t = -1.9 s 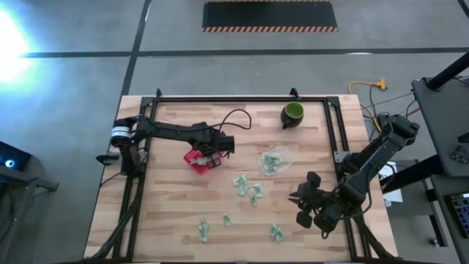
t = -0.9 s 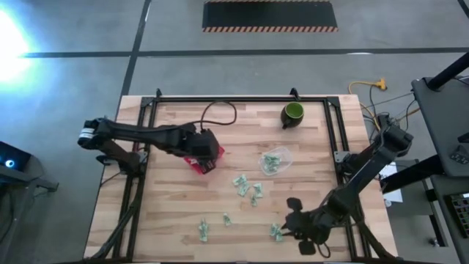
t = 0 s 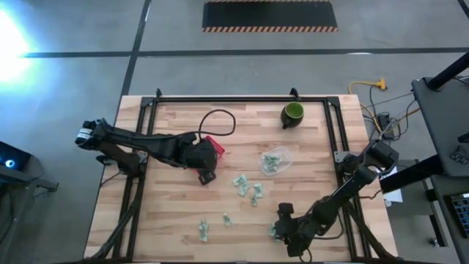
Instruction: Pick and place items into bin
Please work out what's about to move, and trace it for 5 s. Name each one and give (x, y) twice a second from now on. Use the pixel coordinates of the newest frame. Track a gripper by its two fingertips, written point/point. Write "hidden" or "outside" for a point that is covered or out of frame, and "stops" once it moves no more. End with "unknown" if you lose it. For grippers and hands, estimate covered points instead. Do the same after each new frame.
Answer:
robot's left gripper: (208, 154)/(211, 161) (208, 154)/(212, 161) (209, 154)/(213, 161) (209, 154)/(213, 161) (209, 153)/(213, 160) (209, 153)/(213, 160) (211, 154)/(215, 161) (215, 154)/(219, 161) (215, 154)/(219, 161) (216, 154)/(220, 161) (232, 170)/(233, 178)
robot's right gripper: (275, 237)/(274, 229) (274, 238)/(273, 231) (272, 235)/(271, 230) (274, 234)/(273, 230) (273, 231)/(273, 231) (271, 220)/(271, 220) (275, 189)/(275, 189) (274, 162)/(274, 162) (277, 161)/(277, 160) (273, 167)/(275, 161) (275, 187)/(276, 181)

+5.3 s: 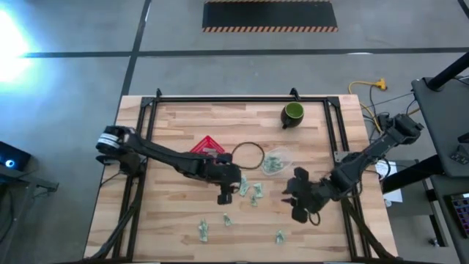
robot's left gripper: (238, 178)/(238, 186) (238, 179)/(238, 187) (239, 175)/(240, 182) (240, 175)/(241, 182) (240, 174)/(240, 181) (236, 174)/(237, 181) (237, 177)/(237, 179) (237, 177)/(237, 178) (239, 169)/(239, 169) (216, 156)/(216, 156) (207, 154)/(207, 154)

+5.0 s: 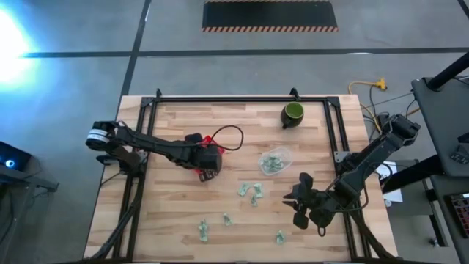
robot's left gripper: (207, 154)/(207, 154) (206, 152)/(207, 155) (203, 158)/(205, 163) (203, 164)/(206, 169) (204, 171)/(206, 176) stops
robot's right gripper: (283, 201)/(283, 198) (283, 201)/(283, 198) (282, 202)/(282, 199) (267, 203)/(267, 196) (256, 208)/(256, 200) (251, 201)/(252, 193) (251, 200)/(250, 192) (252, 201)/(252, 194) (253, 200)/(253, 196) stops

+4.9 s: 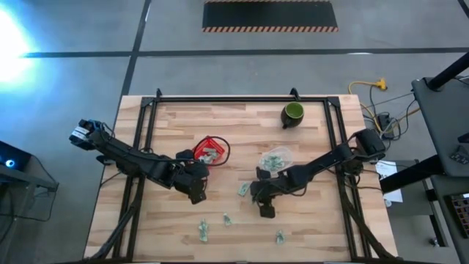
green wrapped candy: (254, 201) (257, 193) (272, 164) hidden hidden (273, 163) hidden (273, 163) stops
robot's left gripper: (205, 173)/(207, 178) (205, 172)/(207, 178) (206, 171)/(208, 177) (208, 173)/(210, 178) (208, 173)/(210, 178) (207, 178)/(209, 184) (201, 203)/(201, 209) (206, 216)/(204, 222) (206, 221)/(203, 226) stops
robot's right gripper: (252, 199)/(252, 199) (254, 188)/(254, 188) (273, 158)/(273, 158) (278, 156)/(278, 156) (278, 157)/(278, 155) (276, 159)/(279, 153) (267, 179)/(268, 173) (269, 182)/(270, 177) (272, 187)/(272, 184) stops

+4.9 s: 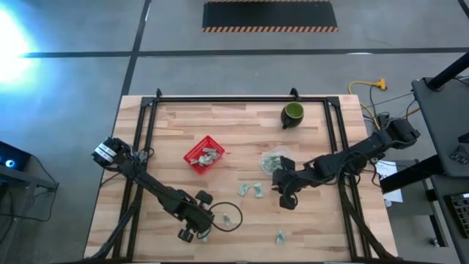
robot's left gripper: (204, 222)/(203, 224) (202, 218)/(202, 218) (200, 185)/(200, 185) (193, 164)/(193, 164) (195, 159)/(195, 160) (200, 152)/(200, 154) (203, 152)/(204, 158) (211, 152)/(213, 159) (211, 161)/(213, 168) stops
robot's right gripper: (272, 189)/(272, 186) (272, 189)/(272, 186) (270, 188)/(271, 185) (270, 188)/(270, 185) (269, 189)/(269, 186) (265, 192)/(266, 189) (268, 201)/(268, 198) (264, 200)/(264, 195) (258, 200)/(257, 190) (256, 198)/(255, 186) (257, 200)/(258, 187)

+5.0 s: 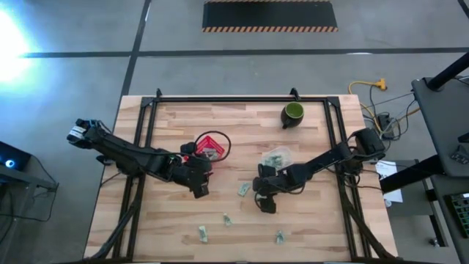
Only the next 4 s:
robot's right gripper: (257, 200)/(258, 187) (259, 198)/(260, 187) (263, 196)/(262, 184) (265, 198)/(265, 187) (269, 207)/(268, 197) (271, 212)/(269, 200) (271, 210)/(269, 199) (271, 209)/(270, 201) (268, 213)/(267, 205)

